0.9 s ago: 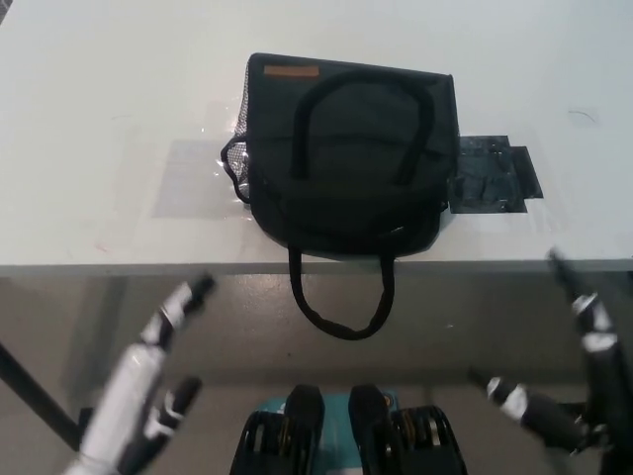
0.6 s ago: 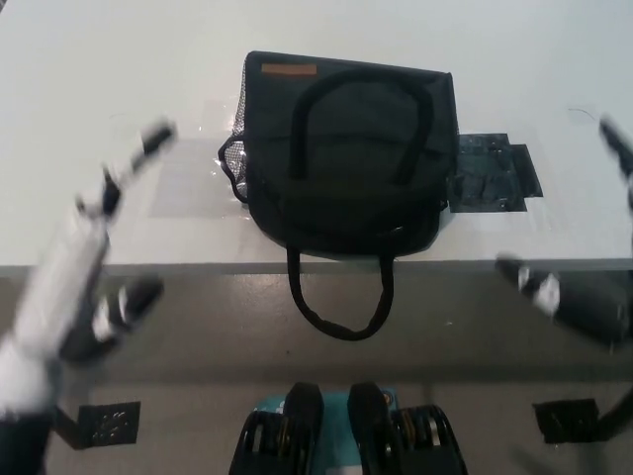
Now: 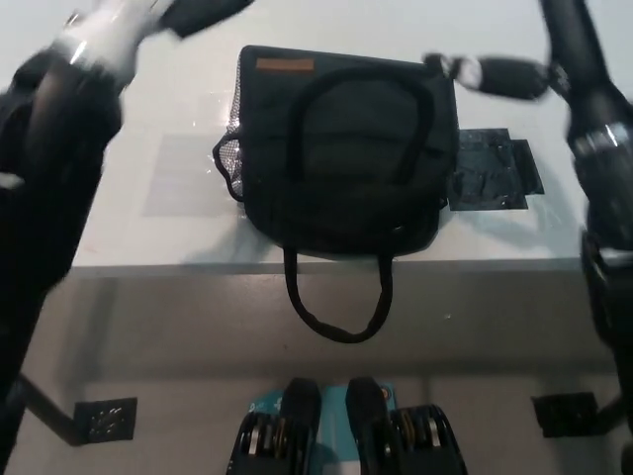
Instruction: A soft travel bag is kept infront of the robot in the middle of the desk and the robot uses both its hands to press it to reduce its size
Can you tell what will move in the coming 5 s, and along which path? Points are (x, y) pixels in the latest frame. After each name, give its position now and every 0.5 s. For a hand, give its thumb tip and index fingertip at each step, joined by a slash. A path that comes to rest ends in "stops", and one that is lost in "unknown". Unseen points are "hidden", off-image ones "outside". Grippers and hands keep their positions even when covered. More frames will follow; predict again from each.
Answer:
black soft travel bag: (344, 157) (343, 154) (343, 154) (341, 156) (342, 162) (351, 188) (348, 214) (348, 224) (349, 211) (350, 201) (350, 198)
left robot hand: (255, 0)/(242, 0) outside (320, 0)/(279, 0) (315, 42)/(269, 8) (330, 81)/(283, 32) (339, 143)/(295, 96) (335, 185)/(291, 140) (333, 209)/(289, 156) (334, 191)/(293, 133) outside outside
right robot hand: (424, 62)/(509, 0) (376, 3)/(435, 0) (374, 53)/(408, 0) (357, 96)/(382, 11) (353, 121)/(376, 25) (359, 163)/(384, 78) (352, 198)/(381, 116) (344, 214)/(378, 139) (347, 195)/(379, 109) (390, 63)/(430, 34) outside

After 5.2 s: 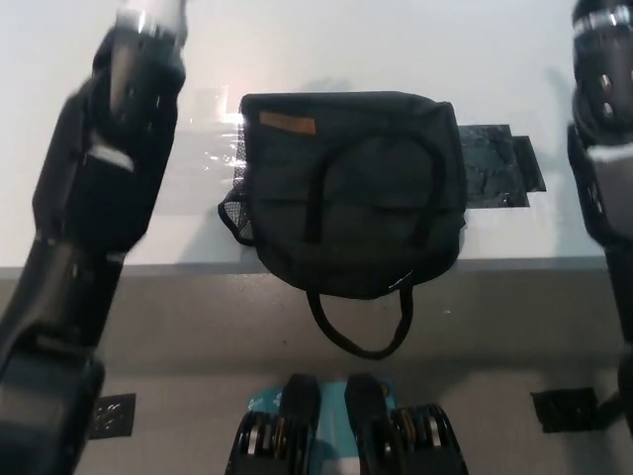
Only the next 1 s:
left robot hand: outside (239, 121)/(230, 34) (153, 387)/(181, 263)
right robot hand: outside (489, 87)/(589, 0) (458, 365)/(556, 220)

